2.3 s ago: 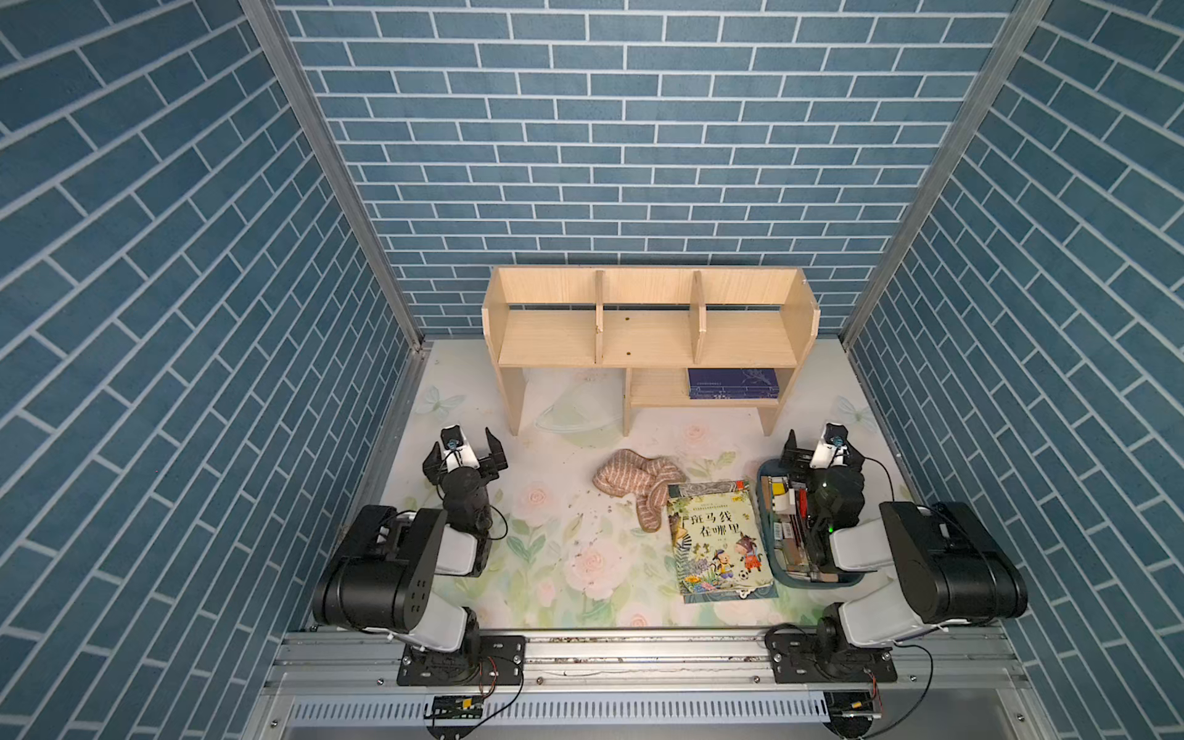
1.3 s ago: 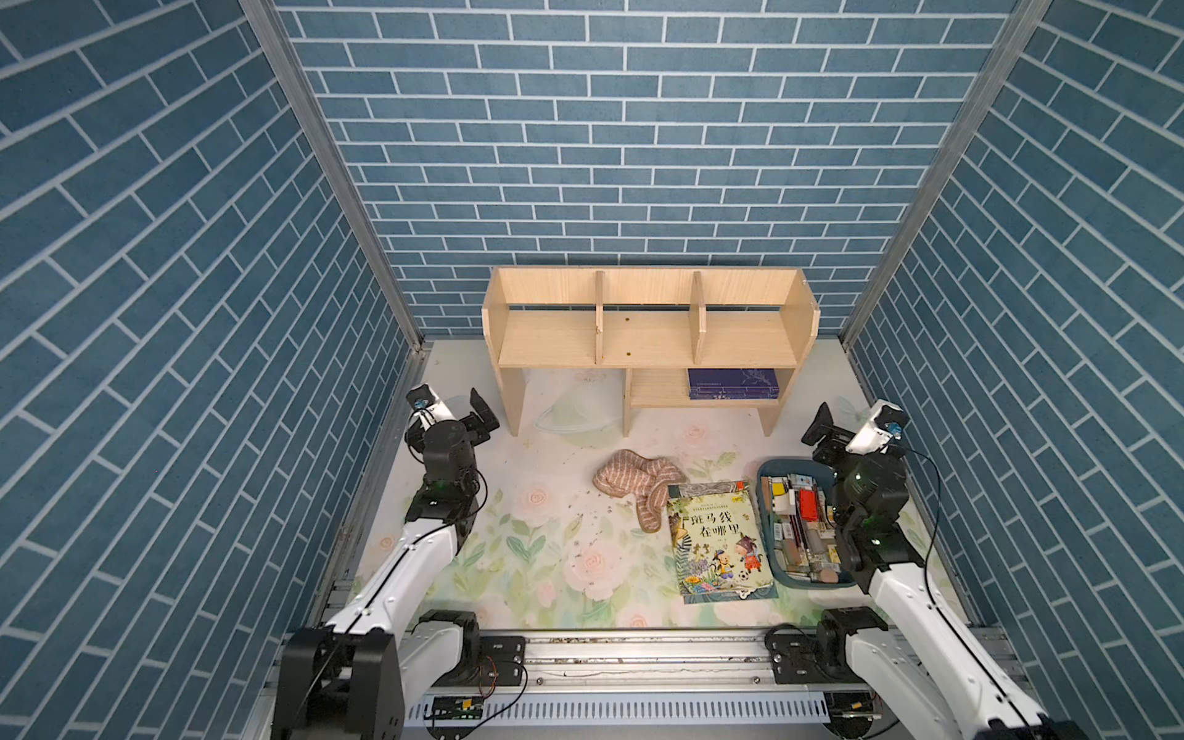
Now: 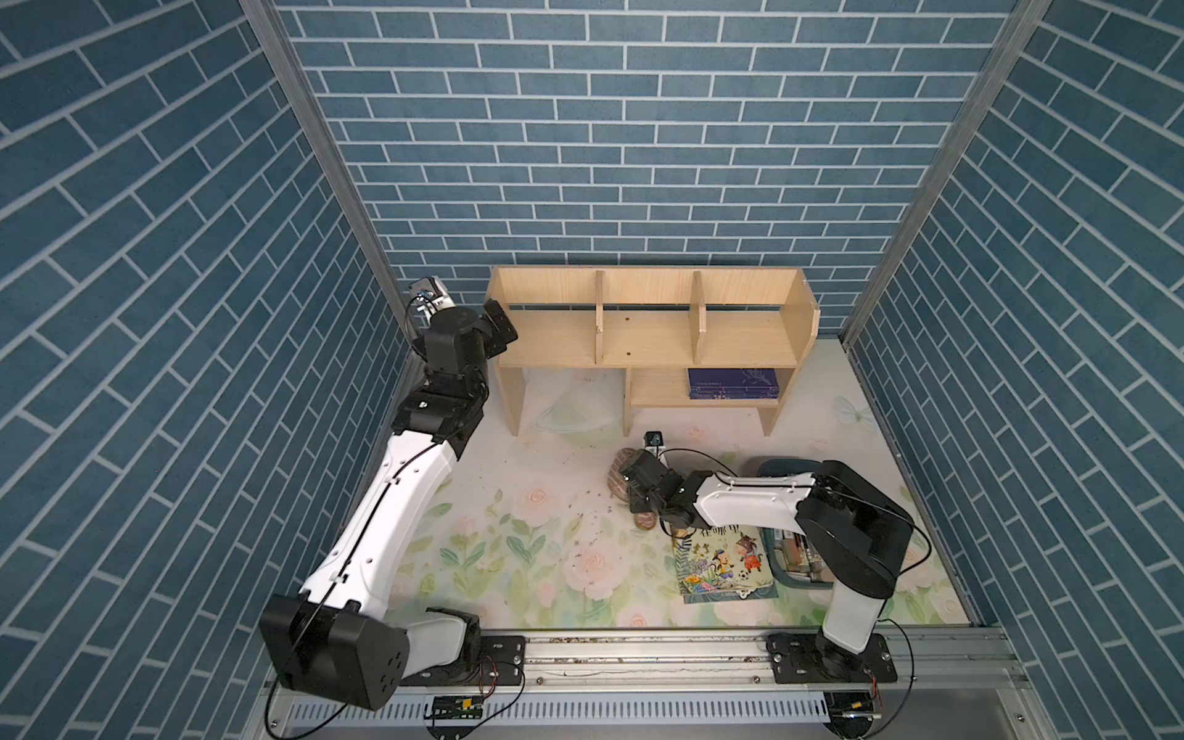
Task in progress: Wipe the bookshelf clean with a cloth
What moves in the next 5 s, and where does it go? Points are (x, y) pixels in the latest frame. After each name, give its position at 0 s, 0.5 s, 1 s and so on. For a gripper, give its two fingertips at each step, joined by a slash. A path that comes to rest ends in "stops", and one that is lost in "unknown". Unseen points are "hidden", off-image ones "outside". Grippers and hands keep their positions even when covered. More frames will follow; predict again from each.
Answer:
pink striped cloth: (635, 483) (620, 398) (622, 420) (634, 399) (683, 414) (736, 424) (693, 420) (683, 419) (766, 402) (696, 384) (715, 381)
robot's left gripper: (442, 327)/(492, 304) (468, 330)/(504, 315) (485, 335)/(505, 328) stops
robot's right gripper: (642, 486)/(644, 486) (640, 367)/(642, 367) (635, 428)/(638, 428) (647, 384)/(650, 384) (643, 413)/(645, 413) (759, 423)/(761, 424) (689, 412)/(692, 413) (691, 425)/(693, 425) (793, 395)/(795, 396) (685, 373)/(688, 374) (712, 391)/(715, 392)

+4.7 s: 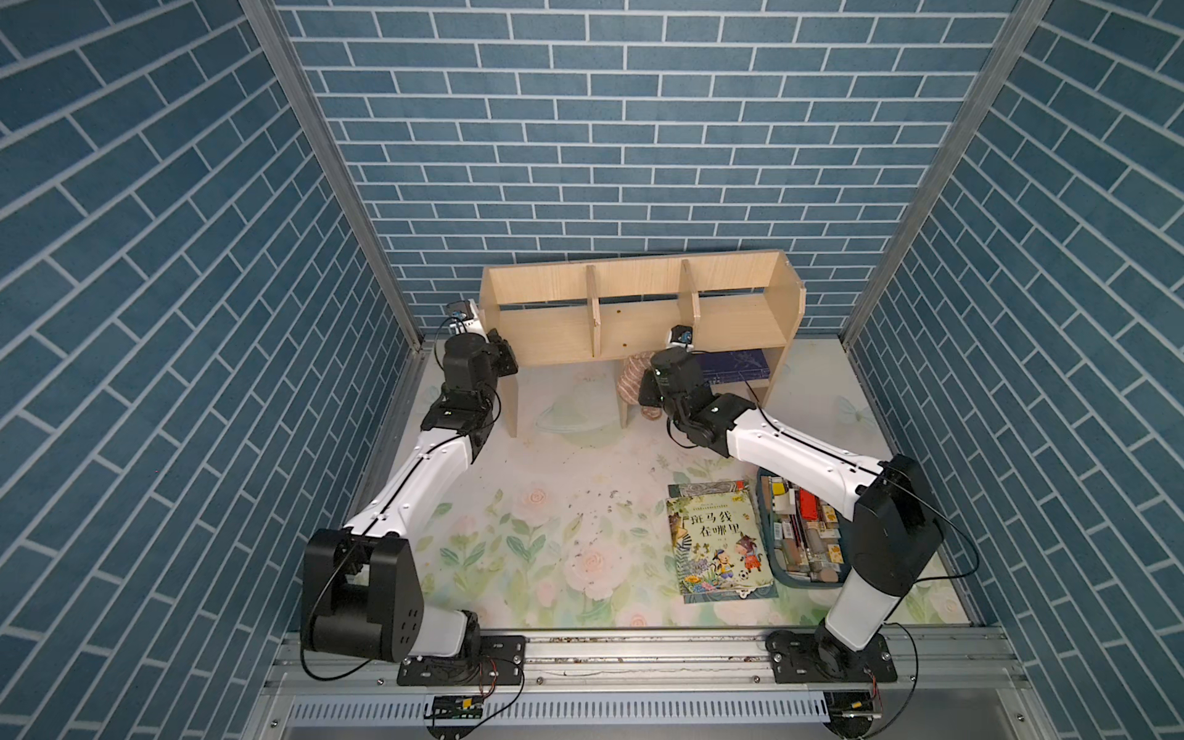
pink striped cloth: (640, 385) (781, 377) (710, 378) (596, 370) (527, 376) (627, 392) (626, 412) (625, 400) (599, 408) (534, 393) (542, 419)
robot's right gripper: (655, 371)/(658, 372) (792, 379)/(795, 380) (714, 375)/(717, 376) (606, 366)/(609, 366) (537, 374)/(539, 374) (639, 388)/(642, 388) (642, 418)/(645, 418) (643, 365)/(645, 366) (616, 404)/(619, 404) (532, 375)/(535, 375) (551, 446)/(554, 446)

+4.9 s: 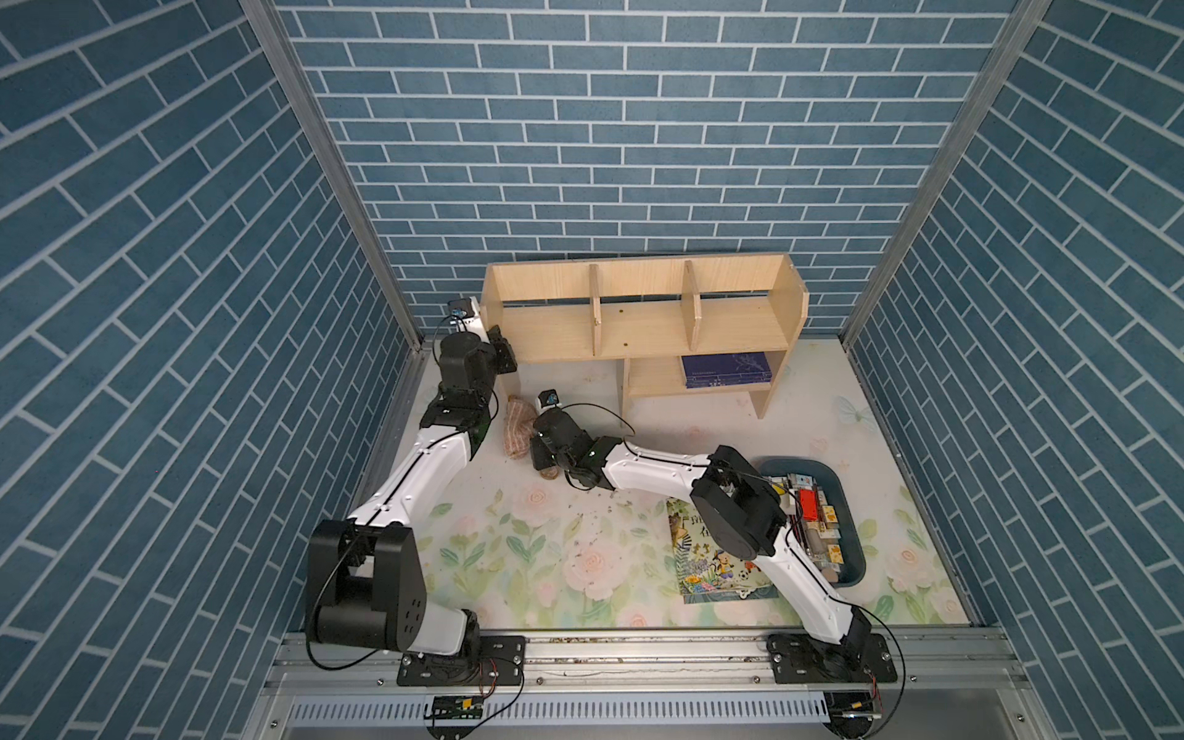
pink striped cloth: (524, 431) (614, 370) (628, 407) (620, 385) (620, 409) (632, 380) (743, 365) (753, 377) (633, 401) (670, 429) (758, 413)
robot's right gripper: (537, 437)/(539, 437) (634, 357)/(637, 358) (648, 411)/(651, 411) (638, 369)/(641, 370) (641, 422)/(644, 422) (651, 369)/(654, 369) (784, 365)/(787, 366) (779, 371)/(782, 373) (655, 391)/(658, 391) (695, 426)/(698, 427) (782, 408)/(785, 409)

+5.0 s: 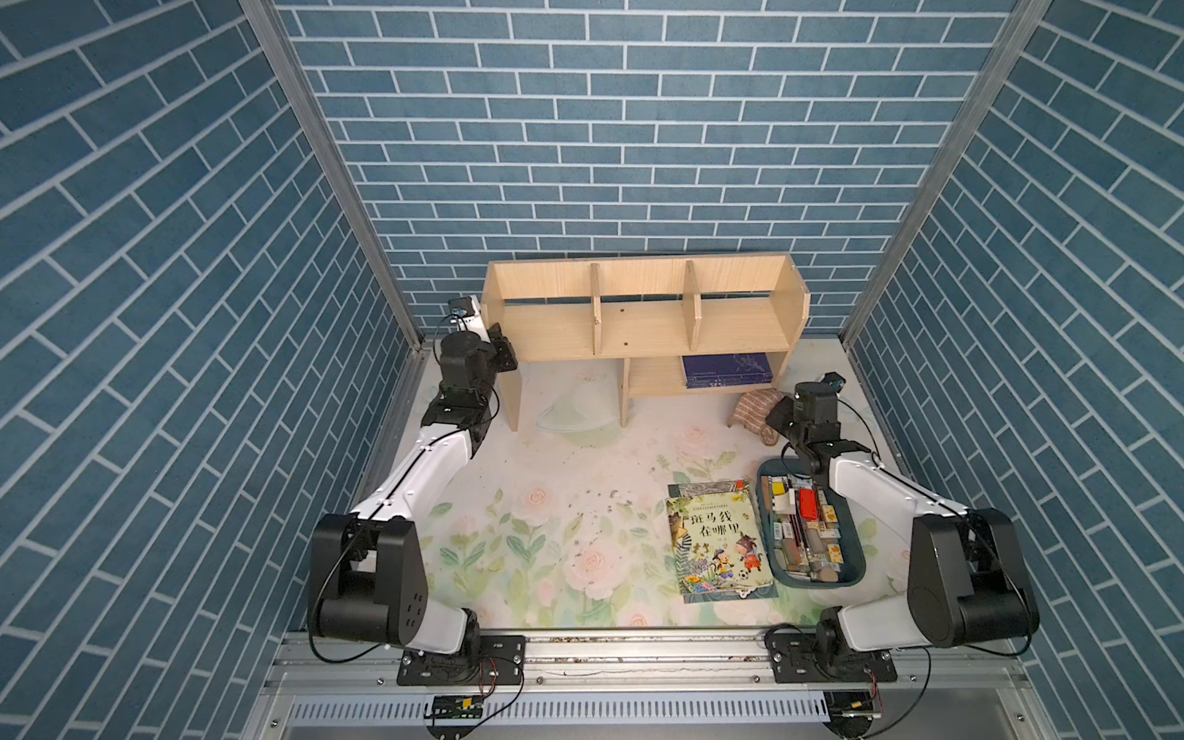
pink striped cloth: (758, 413) (763, 375) (681, 368) (720, 325) (732, 316) (729, 315) (737, 316) (726, 313) (734, 323) stops
robot's right gripper: (782, 408)/(785, 409) (792, 366)/(794, 368) (703, 355)/(706, 355) (774, 293)/(777, 294) (739, 310)/(761, 316) (736, 300)/(776, 309) (764, 318)/(766, 318) (734, 314)/(736, 315) (754, 329)/(757, 329) (752, 314)/(755, 315) (757, 334)/(759, 334)

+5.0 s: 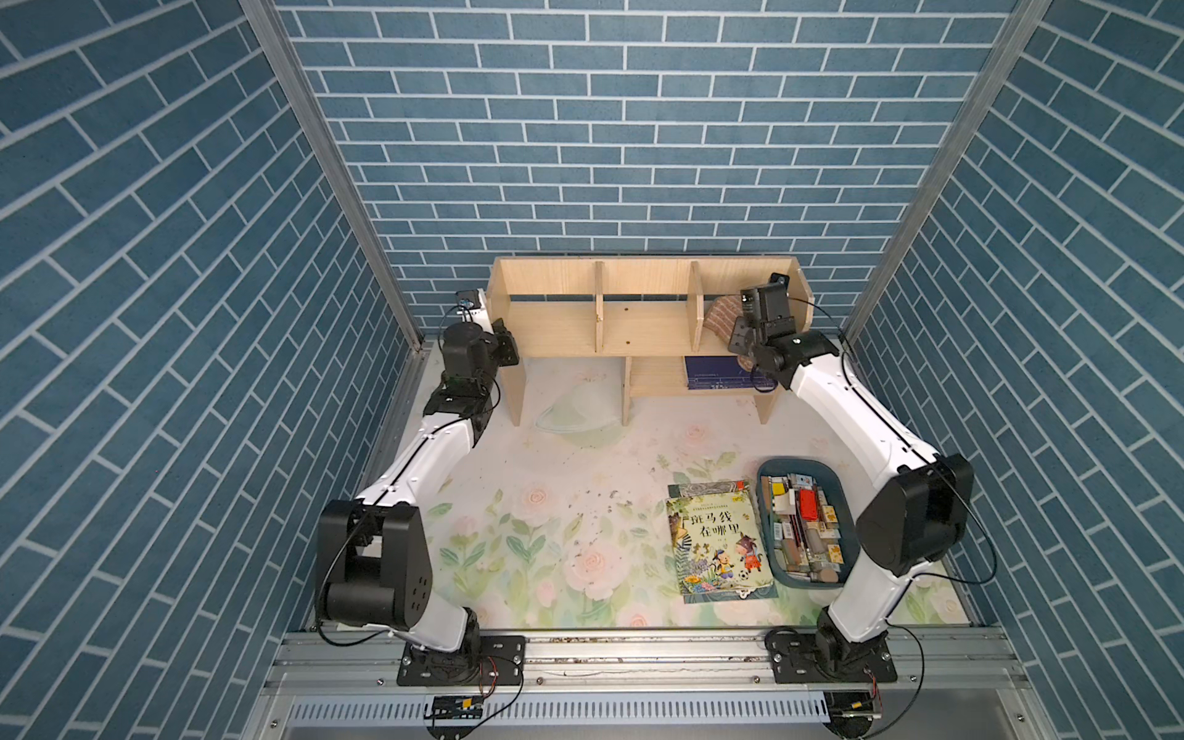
pink striped cloth: (733, 326) (714, 296) (606, 302) (618, 315) (633, 307) (638, 312) (637, 317) (630, 321) (635, 316) (647, 325) (654, 340)
robot's left gripper: (497, 323)/(505, 322) (496, 323)/(505, 322) (497, 323)/(505, 322) (493, 329)/(516, 324) (482, 318)/(510, 311) (493, 326)/(512, 321) (494, 326)/(503, 324) (494, 326)/(503, 325) (495, 326)/(504, 325) (493, 326)/(516, 322) (505, 293)/(539, 292)
robot's right gripper: (755, 331)/(758, 332) (710, 304)/(713, 305) (625, 304)/(627, 304) (638, 338)/(640, 337) (661, 316)/(663, 316) (649, 321)/(652, 321) (662, 324)/(665, 324) (641, 334)/(643, 335) (673, 316)/(676, 317) (661, 338)/(664, 338) (693, 318)/(695, 318)

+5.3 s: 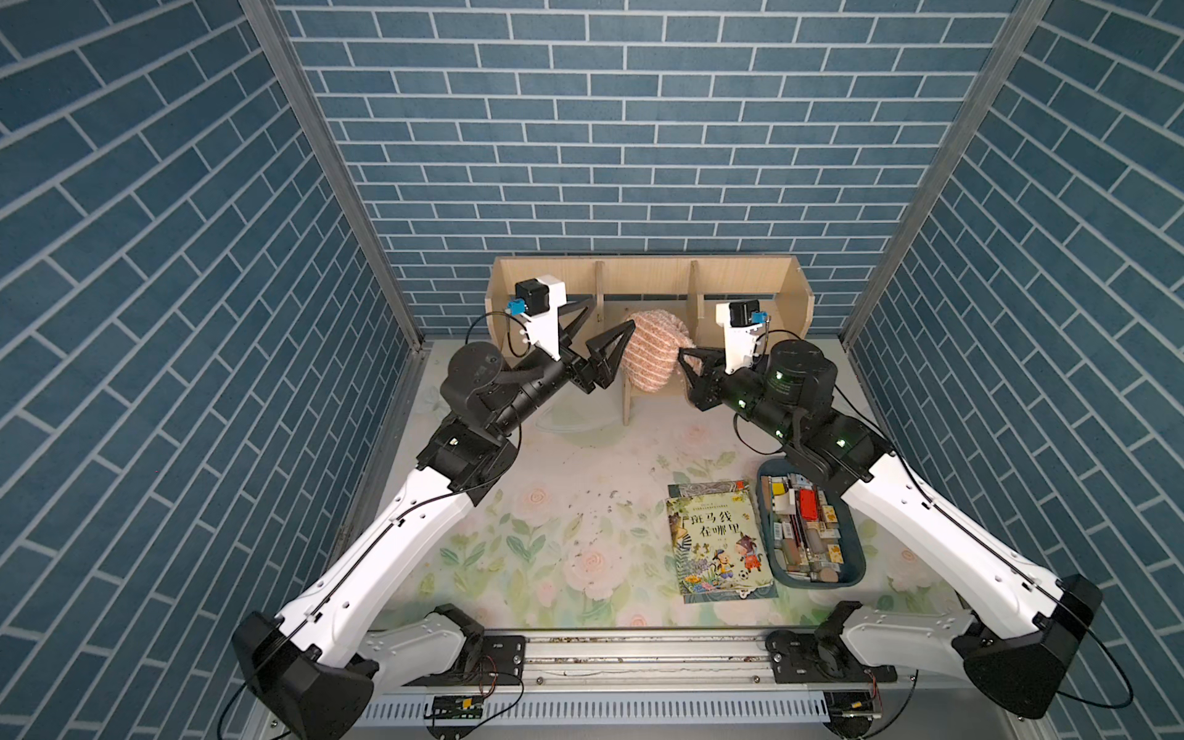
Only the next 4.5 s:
pink striped cloth: (657, 350) (652, 346) (627, 335) (542, 297) (563, 317) (566, 317) (567, 318) (556, 315) (560, 316) (548, 314)
robot's left gripper: (595, 302)/(632, 323) (650, 331)/(676, 352) (618, 317)/(621, 318) (534, 274)/(537, 274) (547, 302)/(569, 300) (541, 300)/(560, 298) (573, 311)/(575, 311) (531, 308)/(533, 307) (564, 314)/(566, 314) (520, 317)/(522, 316)
robot's right gripper: (678, 350)/(680, 349) (672, 344)/(674, 343) (681, 342)/(706, 339) (815, 311)/(859, 328) (801, 321)/(830, 328) (810, 326)/(810, 326) (806, 329)/(806, 329) (799, 326)/(823, 331) (797, 323)/(808, 325) (799, 324)/(806, 324)

